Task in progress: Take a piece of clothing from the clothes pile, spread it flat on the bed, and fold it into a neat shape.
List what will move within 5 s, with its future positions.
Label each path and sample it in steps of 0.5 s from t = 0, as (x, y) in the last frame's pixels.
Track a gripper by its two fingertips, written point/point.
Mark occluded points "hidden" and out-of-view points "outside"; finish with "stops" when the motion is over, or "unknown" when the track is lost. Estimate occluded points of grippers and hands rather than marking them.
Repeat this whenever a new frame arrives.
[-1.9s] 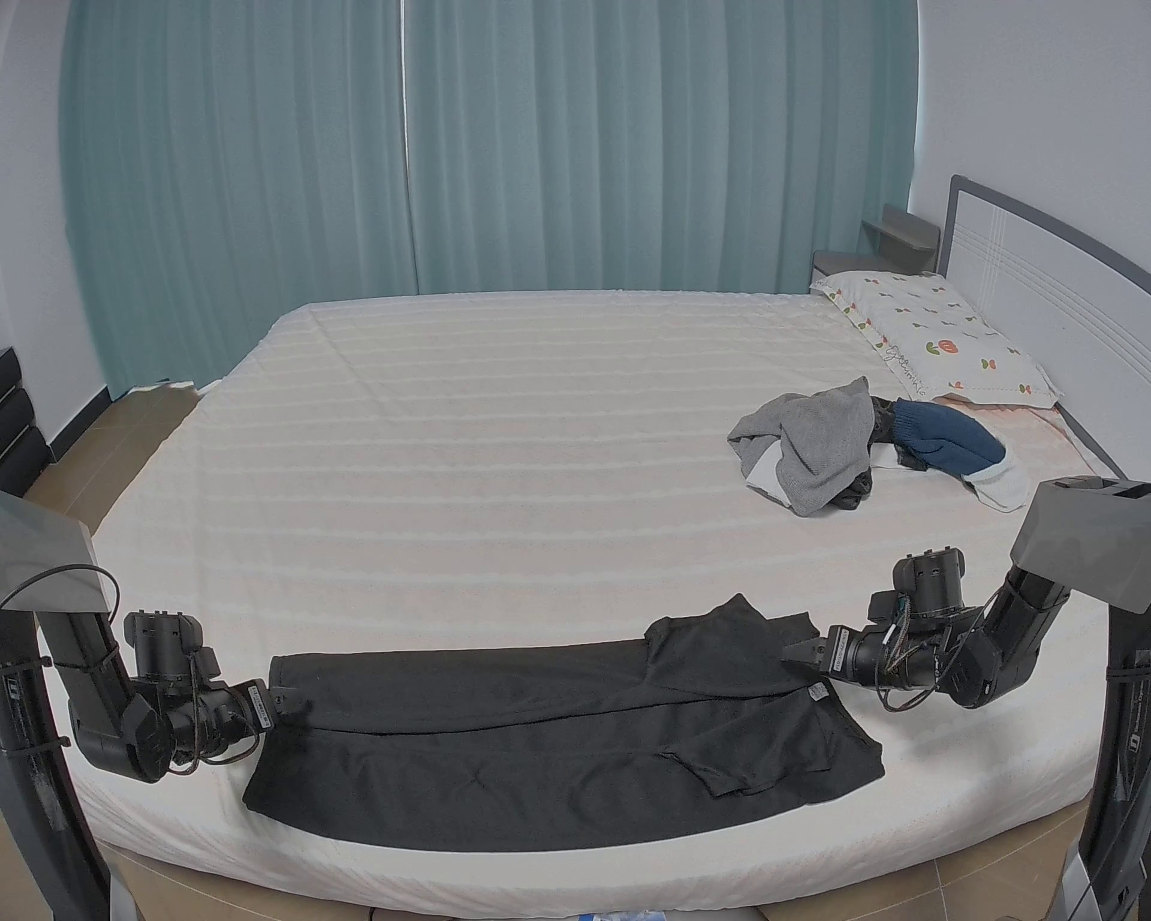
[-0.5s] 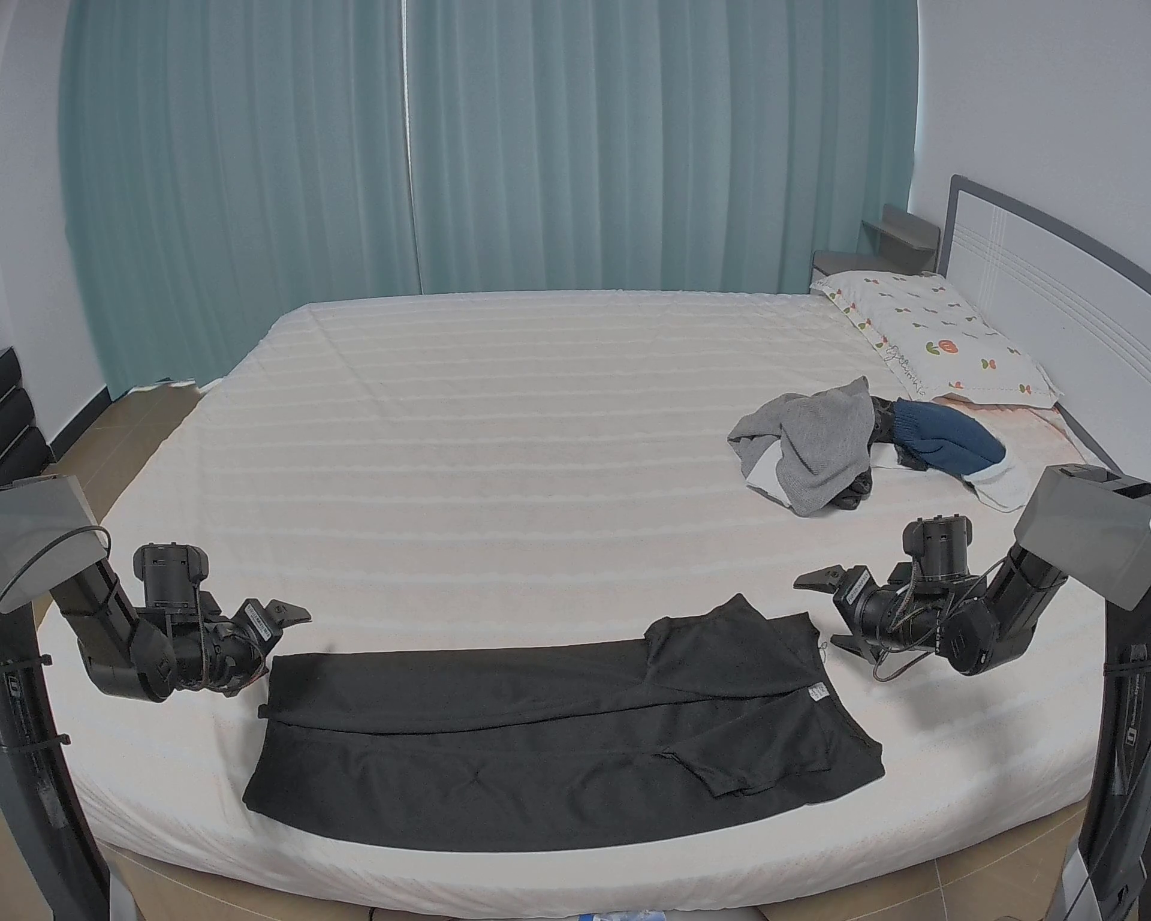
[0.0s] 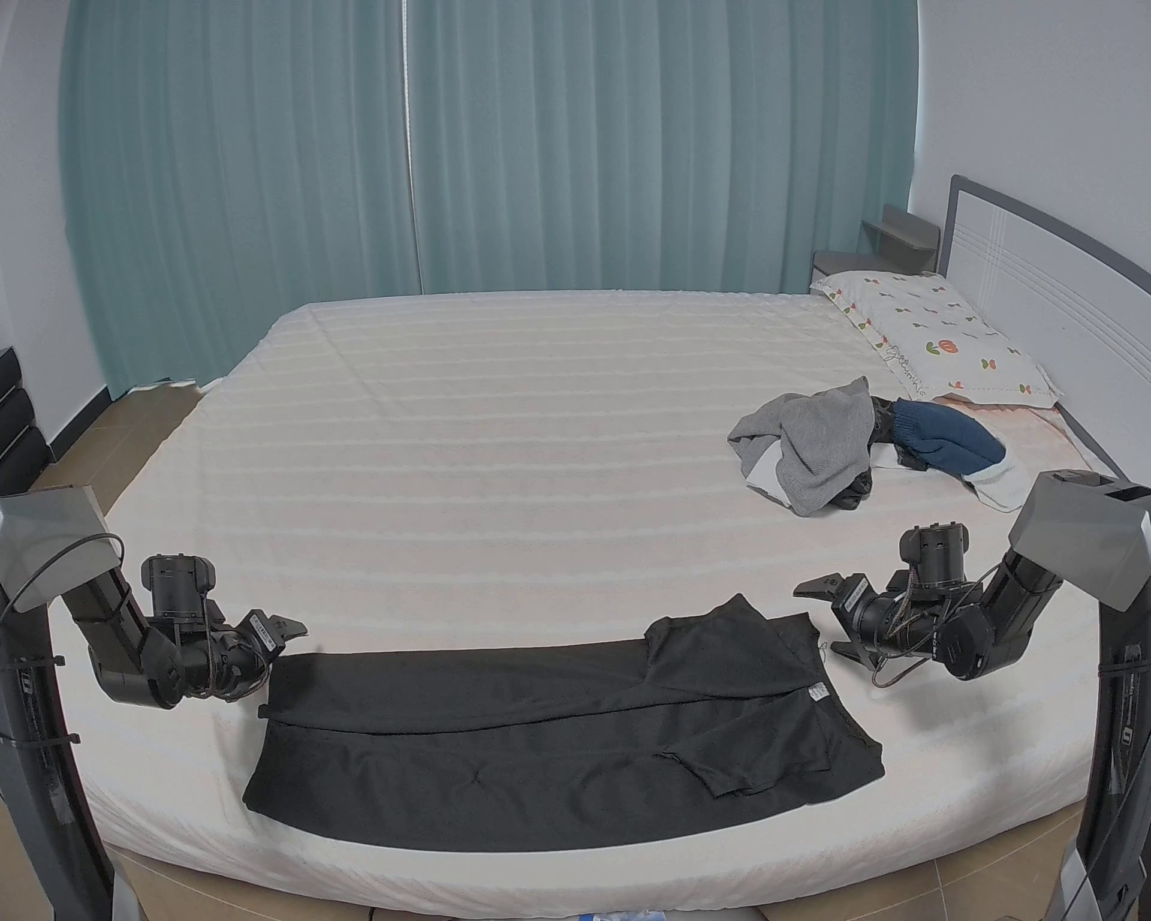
robot's left gripper: (270, 668)/(301, 635) (274, 653)/(277, 650) (272, 652)/(275, 649) (273, 652)/(275, 649) (257, 675)/(294, 627) (257, 683)/(294, 631) (256, 683)/(293, 631) (256, 684)/(293, 632) (255, 685)/(292, 633) (248, 691)/(284, 638) (255, 712)/(297, 660)
robot's right gripper: (801, 584)/(836, 637) (790, 579)/(825, 630) (798, 609)/(801, 612) (806, 596)/(808, 599) (793, 572)/(830, 620) (786, 572)/(833, 605) (746, 596)/(794, 624) (753, 621)/(778, 634) (789, 636)/(791, 637) (783, 642)/(808, 652) (789, 612)/(837, 649)

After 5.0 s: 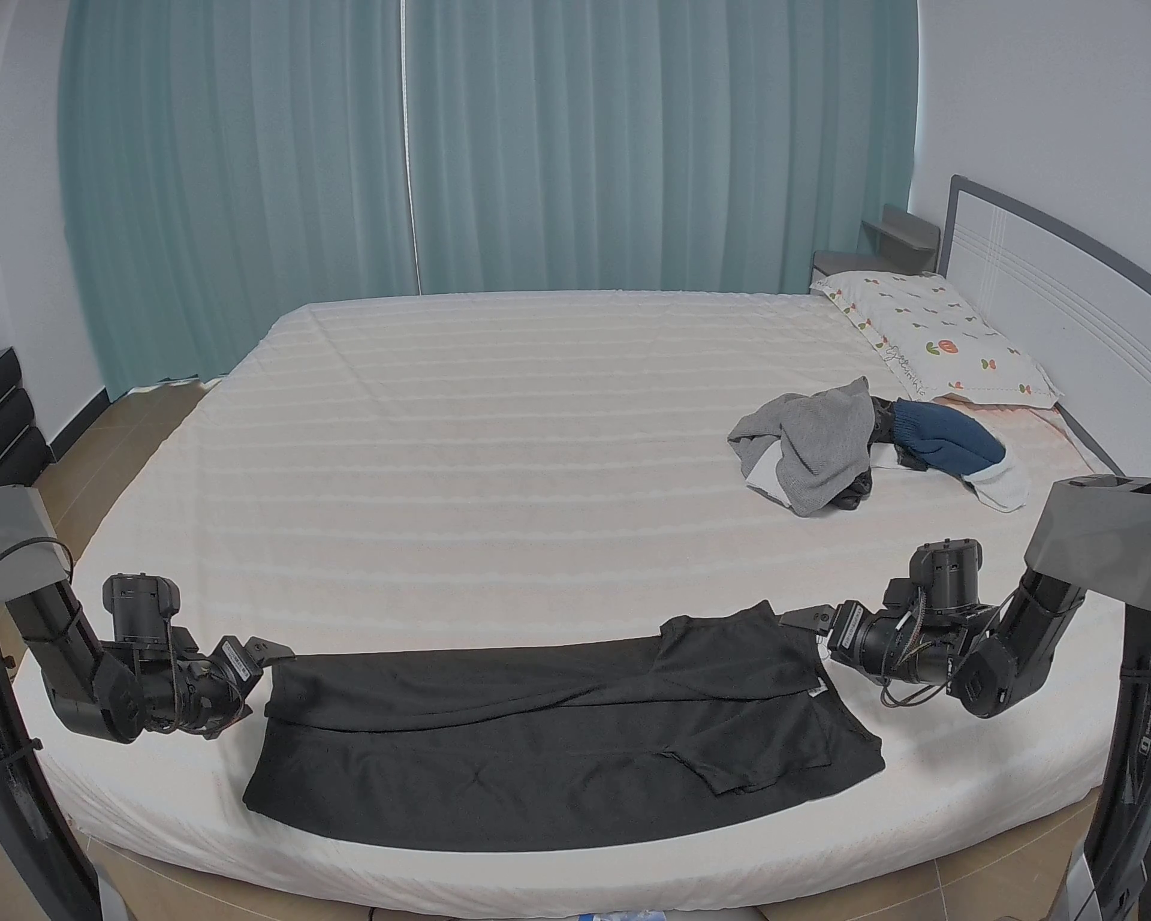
black T-shirt: (574, 732) (574, 732) (573, 732) (573, 732) (572, 732) (568, 721) (564, 710) (563, 712) (567, 733) stops
robot's left gripper: (255, 712)/(297, 660) (265, 721)/(309, 672) (275, 696)/(278, 693) (265, 676)/(267, 673) (264, 672)/(267, 669) (264, 664)/(266, 661) (254, 584)/(256, 581) (251, 614)/(254, 611) (252, 694)/(255, 692) (238, 721)/(282, 694) (227, 716)/(276, 674)
robot's right gripper: (789, 612)/(837, 649) (787, 629)/(838, 680) (766, 643)/(822, 698) (749, 635)/(804, 695) (722, 632)/(776, 690) (756, 655)/(758, 658) (752, 541)/(755, 544) (768, 587)/(771, 590) (779, 662)/(783, 664) (754, 649)/(803, 685) (774, 624)/(836, 669)

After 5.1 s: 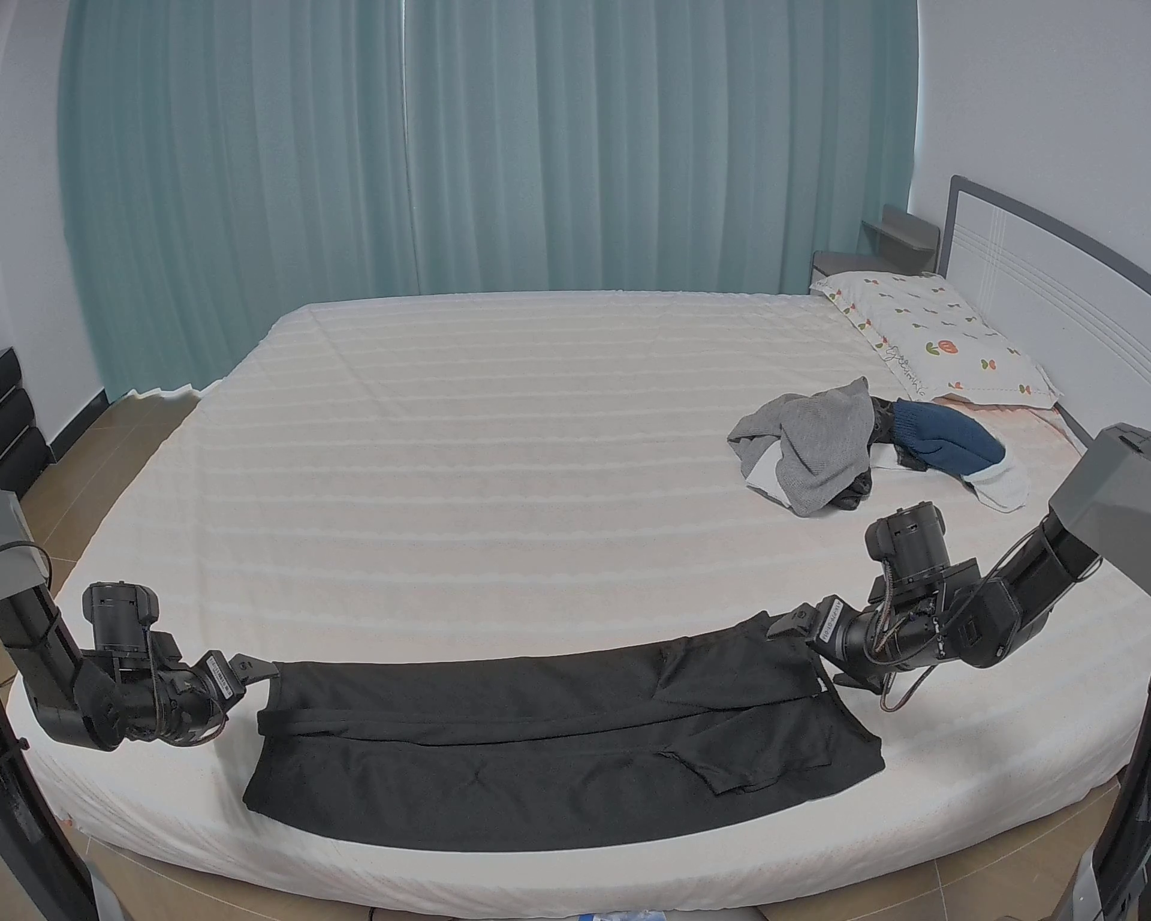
black T-shirt: (568, 739) (569, 739) (570, 739) (570, 739) (570, 739) (569, 738) (568, 738) (568, 730) (568, 721) (568, 712) (567, 711)
robot's left gripper: (226, 715)/(274, 672) (225, 718)/(271, 673) (224, 708)/(267, 660) (253, 682)/(296, 633) (286, 662)/(289, 658) (273, 652)/(275, 649) (268, 650)/(282, 631) (249, 694)/(287, 638) (248, 744)/(293, 695) (255, 764)/(303, 725) (265, 766)/(269, 764)
robot's right gripper: (779, 625)/(839, 669) (782, 653)/(823, 675) (813, 680)/(816, 682) (788, 658)/(845, 698) (815, 638)/(861, 690) (825, 642)/(869, 695) stops

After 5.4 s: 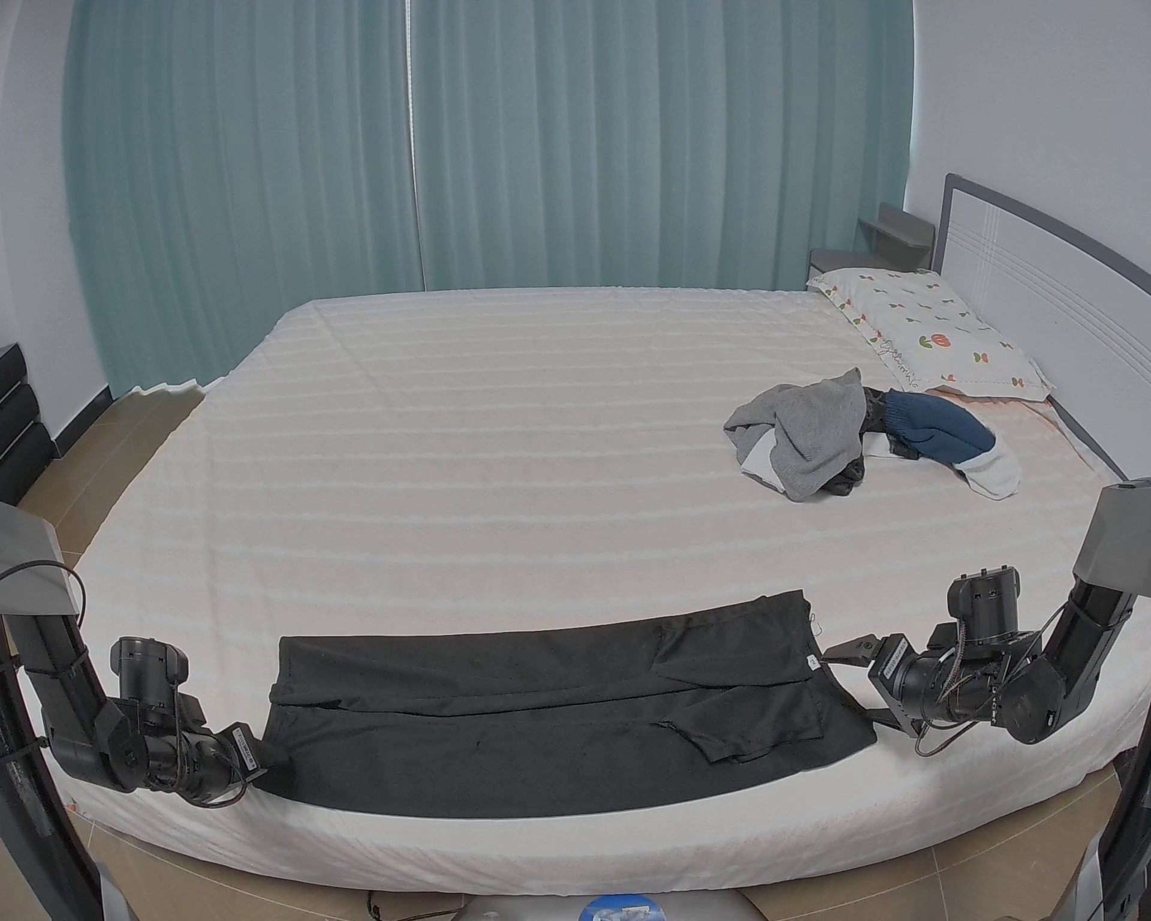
black T-shirt: (567, 711) (567, 711) (567, 711) (567, 711) (567, 711) (567, 711) (567, 709) (563, 701) (554, 685) (529, 680) (492, 677)
robot's left gripper: (244, 779)/(288, 756) (235, 723)/(289, 687) (269, 687)/(324, 661) (277, 699)/(333, 679) (274, 690)/(332, 676) (296, 694)/(313, 690) (300, 687)/(304, 686) (302, 672)/(306, 670) (317, 649)/(321, 647) (345, 637)/(350, 635) (409, 602)/(415, 598)
robot's right gripper: (828, 649)/(870, 704) (830, 643)/(871, 699) (830, 642)/(871, 698) (828, 645)/(867, 702) (827, 646)/(867, 702) (826, 647)/(866, 704) (827, 647)/(867, 703) (829, 644)/(869, 701) (839, 635)/(876, 693) (846, 629)/(882, 688) (847, 628)/(882, 687)

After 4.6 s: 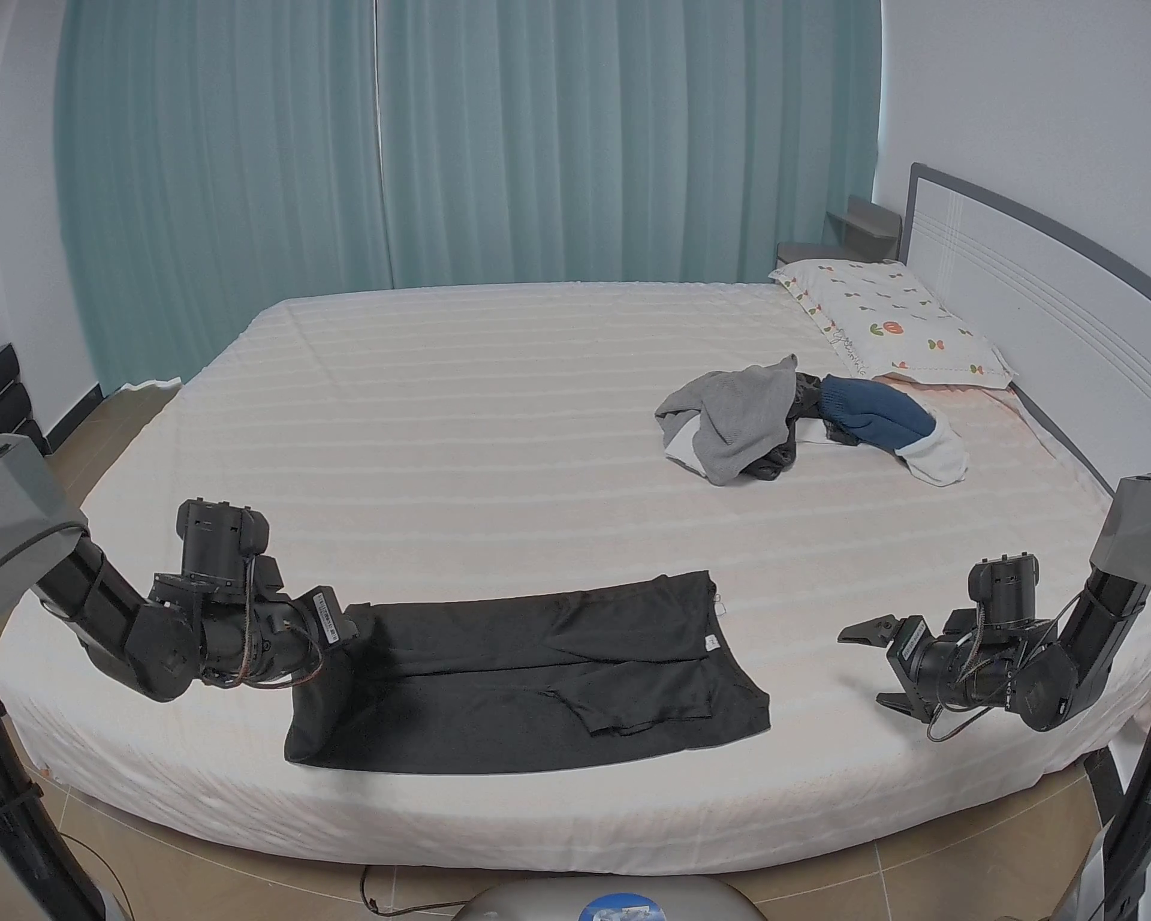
black T-shirt: (523, 680) (482, 677) (447, 677) (447, 681) (467, 683) (487, 685) (523, 688) (570, 694) (616, 699) (628, 700) (631, 701)
robot's left gripper: (355, 634)/(359, 631) (424, 594)/(430, 590) (482, 576)/(488, 572) (480, 618)/(548, 567) (424, 623)/(484, 558) (357, 652)/(396, 577) (349, 678)/(381, 605) (348, 688)/(381, 615) stops
robot's right gripper: (846, 629)/(882, 688) (847, 627)/(882, 687) (843, 630)/(879, 688) (841, 630)/(878, 689) (839, 634)/(876, 692) (820, 635)/(861, 690) (770, 639)/(832, 683) (714, 638)/(795, 659) (667, 648)/(755, 651) (677, 674)/(764, 667) (748, 695)/(832, 688)

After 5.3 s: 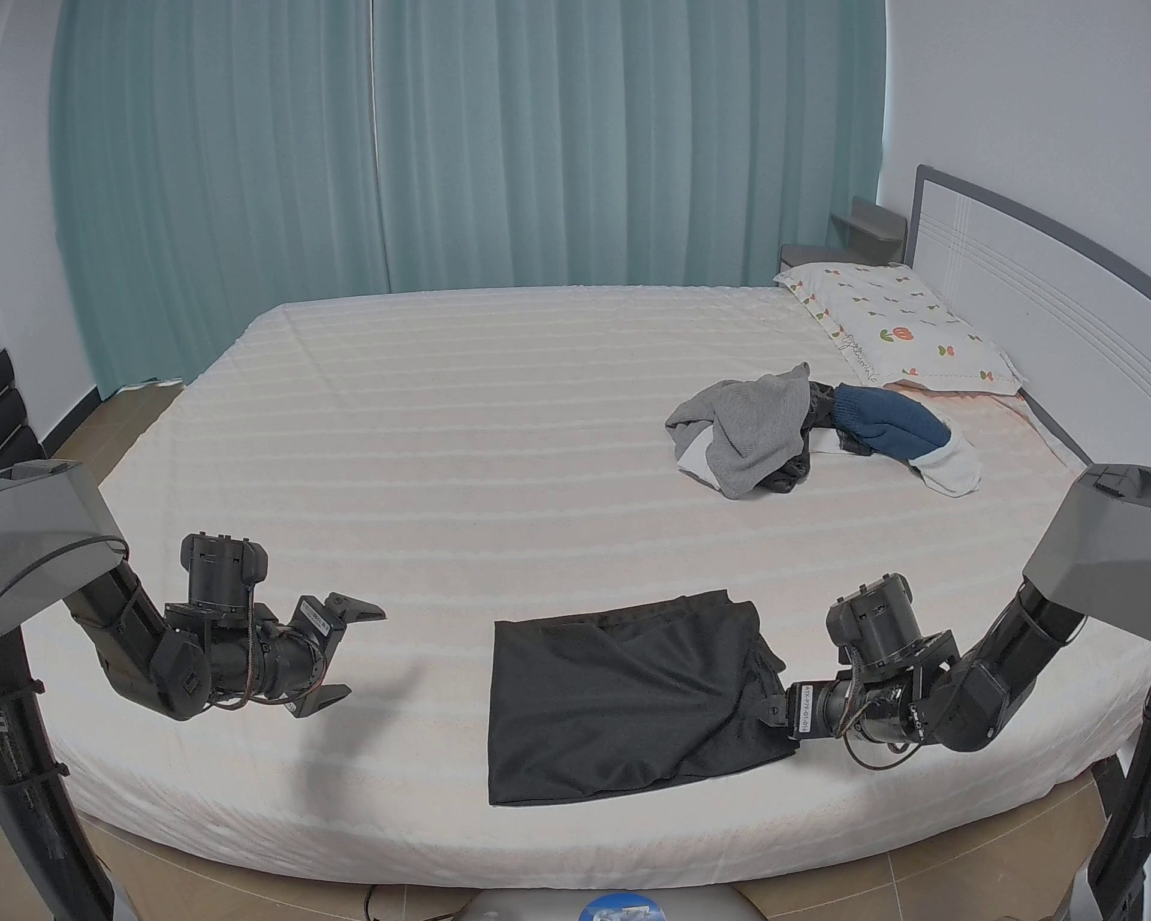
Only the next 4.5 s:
black T-shirt: (633, 702) (635, 707) (636, 713) (624, 721) (608, 730) (595, 734) (595, 714) (595, 698) (594, 694) (568, 697)
robot's left gripper: (349, 689)/(382, 616) (349, 689)/(382, 616) (352, 683)/(384, 610) (364, 686)/(397, 613) (392, 689)/(435, 622) (416, 679)/(473, 628) (413, 694)/(468, 640) (415, 680)/(469, 625) (420, 676)/(472, 619) (419, 668)/(472, 613)
robot's right gripper: (765, 701)/(848, 699) (766, 690)/(841, 704) (758, 621)/(818, 662) (746, 619)/(804, 662) (733, 613)/(788, 659) (716, 615)/(769, 663) (715, 618)/(769, 666) (715, 612)/(768, 660) stops

